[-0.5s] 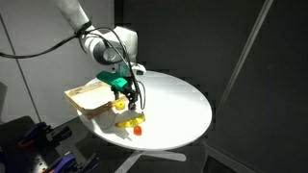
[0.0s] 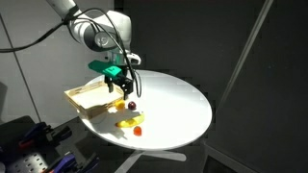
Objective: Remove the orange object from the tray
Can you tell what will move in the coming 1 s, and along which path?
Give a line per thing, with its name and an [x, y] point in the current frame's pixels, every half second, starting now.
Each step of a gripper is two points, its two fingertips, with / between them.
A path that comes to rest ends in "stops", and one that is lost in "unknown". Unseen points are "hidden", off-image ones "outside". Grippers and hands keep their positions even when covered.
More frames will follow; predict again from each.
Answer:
gripper: [125, 99]/[111, 92] [119, 90]/[106, 83] [116, 86]/[103, 80]

